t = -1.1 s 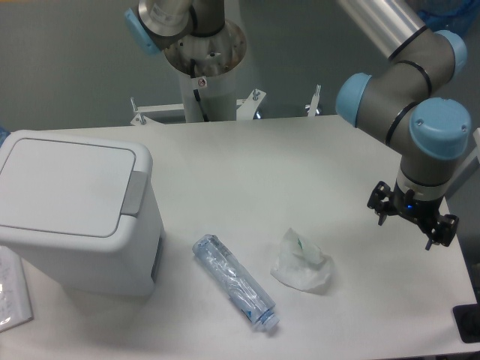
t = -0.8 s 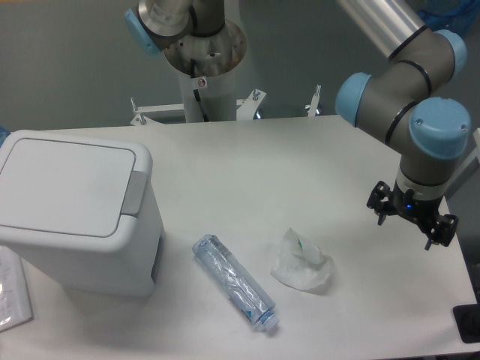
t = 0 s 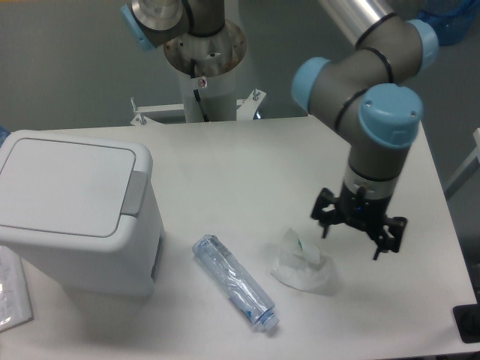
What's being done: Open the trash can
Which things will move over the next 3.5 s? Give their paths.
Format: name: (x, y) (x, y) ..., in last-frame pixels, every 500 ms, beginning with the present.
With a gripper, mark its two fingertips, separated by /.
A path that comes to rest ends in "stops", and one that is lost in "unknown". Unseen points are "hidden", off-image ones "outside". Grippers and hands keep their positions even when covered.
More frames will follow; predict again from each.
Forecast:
gripper: (377, 252)/(331, 231) (305, 254)/(253, 238) (241, 238)/(185, 221) (216, 235)/(160, 213) (202, 224)/(148, 203) (193, 220)/(141, 198) stops

